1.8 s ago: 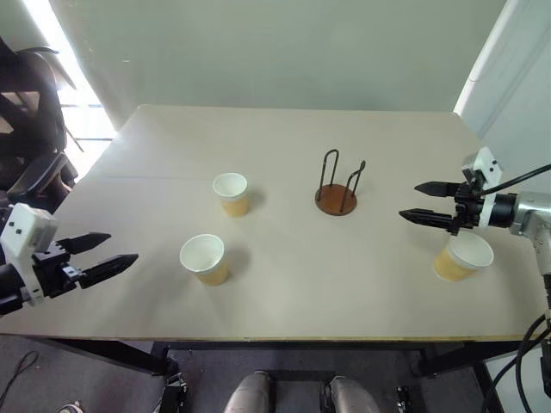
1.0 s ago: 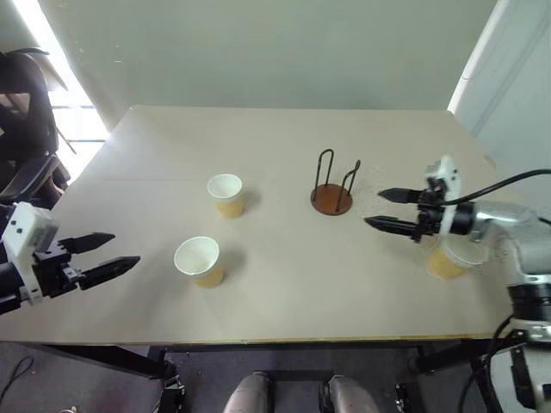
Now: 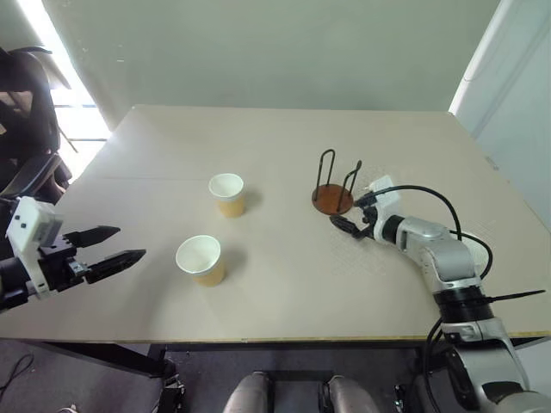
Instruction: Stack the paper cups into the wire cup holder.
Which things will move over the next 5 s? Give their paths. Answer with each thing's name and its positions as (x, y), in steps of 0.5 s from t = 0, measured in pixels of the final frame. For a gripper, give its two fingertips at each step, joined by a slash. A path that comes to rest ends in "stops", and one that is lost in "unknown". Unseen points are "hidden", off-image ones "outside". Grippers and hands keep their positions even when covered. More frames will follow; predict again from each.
wire cup holder with wooden base: (334, 188) (334, 188) (325, 212) (317, 236) (311, 255) (309, 262) (308, 267) stops
left gripper: (121, 229)/(146, 250) (124, 227)/(149, 249) (126, 226)/(150, 248) (128, 224)/(152, 246) (130, 222)/(153, 244) (131, 221)/(154, 243) (133, 217)/(155, 240) (140, 212)/(159, 237) (161, 194)/(179, 221) (177, 192)/(189, 220) (184, 195)/(194, 225)
right gripper: (353, 204)/(330, 218) (336, 185)/(315, 193) (329, 209)/(316, 216) (322, 233)/(317, 239) (318, 248)/(314, 259) (319, 251)/(312, 277) (333, 254)/(325, 289) (375, 244)/(368, 279) (403, 222)/(393, 258) (441, 230)/(428, 266) (458, 248)/(444, 283)

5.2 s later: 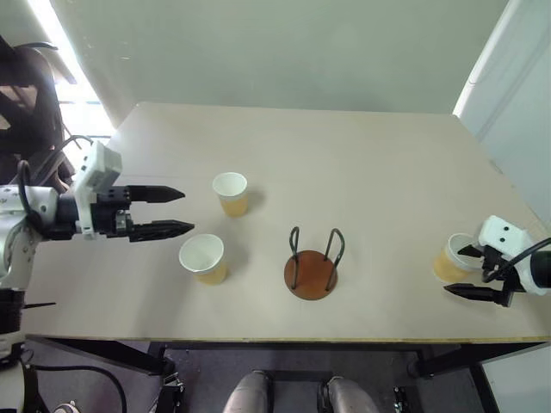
yellow paper cup: (461, 258) (458, 258) (456, 258) (398, 243) (340, 228) (324, 227) (320, 231) (313, 258) (313, 258) (316, 259) (319, 260)
left gripper: (186, 195)/(195, 225) (181, 199)/(192, 230) (176, 202)/(189, 233) (178, 208)/(189, 239) (179, 213)/(190, 245) (176, 213)/(188, 245) (176, 213)/(188, 245) (189, 205)/(195, 244) (183, 215)/(185, 254) (188, 227)/(188, 265) (195, 238)/(191, 277)
right gripper: (457, 252)/(443, 287) (450, 260)/(441, 280) (444, 268)/(439, 275) (388, 256)/(383, 264) (332, 244)/(326, 252) (318, 244)/(313, 252) (316, 250)/(311, 259) (307, 231)/(316, 279) (346, 172)/(349, 224) (403, 165)/(397, 208) (461, 162)/(446, 195)

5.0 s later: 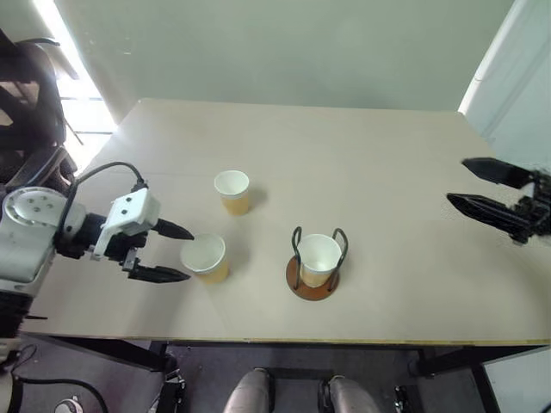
wire cup holder with wooden base: (314, 268) (312, 266) (313, 267) (314, 267) (316, 266) (319, 268) (324, 271) (330, 271) stops
yellow paper cup: (319, 260) (316, 258) (317, 259) (318, 259) (321, 259) (324, 261) (330, 264) (336, 264) stops
yellow paper cup: (206, 258) (204, 257) (205, 257) (207, 255) (222, 242) (275, 209) (330, 210) (341, 228) (343, 230) (343, 227) (343, 225)
yellow paper cup: (233, 193) (231, 193) (231, 193) (233, 193) (236, 192) (238, 192) (242, 192) (249, 191) stops
left gripper: (195, 238)/(191, 277) (203, 238)/(196, 278) (216, 253)/(205, 292) (217, 252)/(208, 293) (227, 251)/(228, 266) (277, 227)/(278, 234) (328, 228)/(326, 237) (339, 244)/(335, 254) (343, 242)/(334, 254) (348, 236)/(328, 258) (353, 231)/(321, 261)
right gripper: (461, 162)/(446, 195) (475, 171)/(458, 206) (468, 179)/(458, 222) (464, 186)/(455, 232) (472, 196)/(464, 246) (475, 201)/(466, 256) (474, 206)/(457, 263) (474, 215)/(450, 276) (475, 221)/(447, 283) stops

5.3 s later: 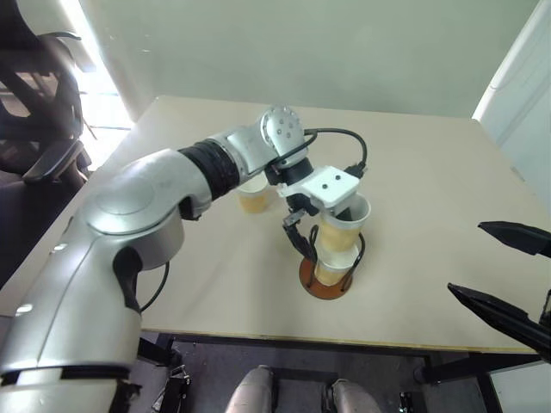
yellow paper cup: (343, 223) (343, 226) (343, 230) (339, 246) (340, 252) stops
yellow paper cup: (251, 190) (251, 190) (251, 190) (251, 190) (247, 188) (238, 185) (233, 185) (230, 186) (228, 187) (257, 172) (316, 167)
left gripper: (356, 227)/(317, 262) (359, 226)/(322, 261) (364, 226)/(328, 259) (358, 200)/(328, 235) (300, 186)/(280, 219) (272, 173)/(262, 203) (268, 171)/(260, 200) (254, 183)/(242, 210) (239, 194)/(224, 219) (259, 184)/(259, 191) (314, 182)/(315, 190)
right gripper: (478, 225)/(447, 285) (480, 222)/(448, 281) (482, 220)/(449, 278) (483, 217)/(451, 274) (480, 212)/(449, 269) (475, 212)/(446, 269) (472, 213)/(446, 271) (470, 212)/(446, 271) (467, 212)/(446, 270) (468, 212)/(445, 271) (471, 217)/(444, 274)

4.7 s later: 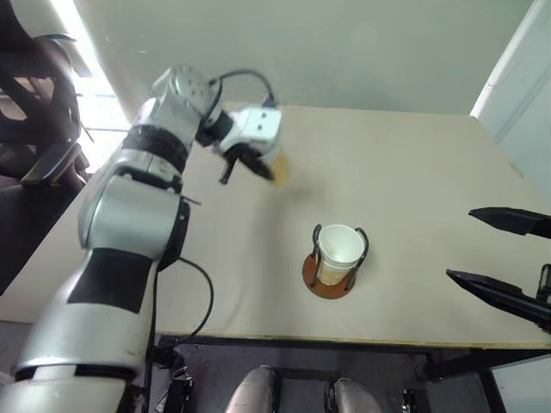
wire cup holder with wooden base: (332, 266) (330, 268) (332, 267) (332, 267) (332, 267) (332, 267) (330, 267) (324, 266) (319, 263) (314, 260) (312, 263)
yellow paper cup: (338, 259) (336, 262) (338, 259) (338, 259) (338, 259) (338, 259) (336, 260) (329, 259) (323, 256) (317, 254) (314, 256)
yellow paper cup: (340, 250) (337, 253) (340, 251) (340, 251) (340, 251) (340, 251) (337, 252) (331, 252) (324, 249) (318, 246) (315, 249)
yellow paper cup: (269, 164) (348, 169) (336, 215) (337, 217) (339, 224) (343, 238) (339, 243) (332, 243) (326, 240) (320, 237) (316, 240)
left gripper: (273, 173)/(275, 180) (342, 188)/(342, 197) (328, 229)/(322, 237) (330, 230)/(324, 238) (331, 235)/(325, 244) (358, 215)/(336, 233) (331, 160)/(309, 194) (226, 137)/(230, 169) (164, 169)/(183, 189) (126, 192)/(157, 202) (121, 200)/(156, 206)
right gripper: (468, 213)/(445, 271) (473, 219)/(443, 276) (478, 225)/(440, 282) (480, 231)/(439, 288) (483, 227)/(441, 284) (483, 227)/(441, 284) (481, 221)/(444, 276) (477, 204)/(449, 251) (469, 180)/(443, 216) (455, 166)/(432, 194) (443, 165)/(421, 192)

